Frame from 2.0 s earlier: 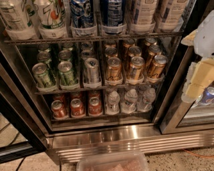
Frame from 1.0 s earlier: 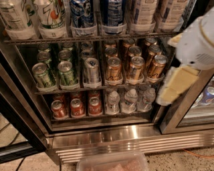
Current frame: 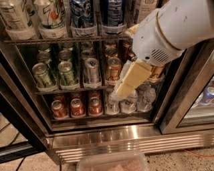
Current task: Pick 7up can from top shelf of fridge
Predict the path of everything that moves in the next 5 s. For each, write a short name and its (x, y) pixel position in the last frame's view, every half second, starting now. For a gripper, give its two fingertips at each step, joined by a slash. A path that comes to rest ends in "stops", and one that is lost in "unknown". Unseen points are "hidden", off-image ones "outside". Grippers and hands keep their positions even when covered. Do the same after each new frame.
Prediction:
robot gripper with yellow fingers: (126, 32)/(114, 98) (107, 37)/(90, 112) (73, 41)/(45, 119) (48, 35)/(9, 108) (36, 32)/(0, 104) (31, 32)/(0, 102) (20, 31)/(0, 94) (10, 26)/(0, 80) (11, 19)/(0, 69) (22, 27)/(0, 66) (33, 35)/(0, 62)

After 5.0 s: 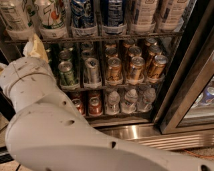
robot gripper with yellow fingers: (33, 35)/(0, 62) (32, 32)/(0, 59) (31, 30)/(0, 57) (30, 27)/(0, 54) (28, 24)/(0, 50) (23, 24)/(0, 48) (21, 20)/(0, 43) (22, 14)/(0, 35) (23, 10)/(0, 26) (23, 8)/(0, 20) (24, 6)/(0, 16)

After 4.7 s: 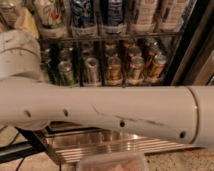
robot gripper with yellow fingers: (23, 8)/(0, 18) (24, 5)/(0, 15) (25, 3)/(0, 11) (27, 1)/(0, 9) (27, 0)/(0, 8) (28, 3)/(0, 11) (28, 5)/(0, 12) stops

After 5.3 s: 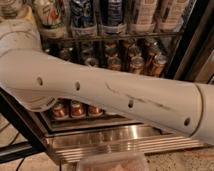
white 7up can: (13, 12) (11, 10) (8, 6) (6, 3) (4, 0) (7, 13) (9, 19) (8, 23) (8, 35) (20, 54) (29, 54)
robot gripper with yellow fingers: (26, 5)/(0, 12) (24, 4)/(0, 11) (21, 1)/(0, 8) (18, 0)/(0, 6) (15, 0)/(0, 4) (16, 5)/(0, 17) (15, 7)/(0, 23) (14, 11)/(0, 27) (14, 23)/(0, 40) (26, 42)/(2, 59) (34, 42)/(7, 57)

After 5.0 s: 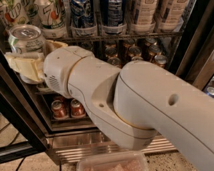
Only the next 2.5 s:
white 7up can: (29, 54) (56, 57) (78, 59) (98, 61) (106, 65) (98, 70)
robot gripper with yellow fingers: (34, 42)/(7, 57) (62, 46)/(38, 60) (84, 49)/(63, 63) (103, 51)/(85, 66) (109, 54)/(94, 71) (102, 56)/(88, 76)

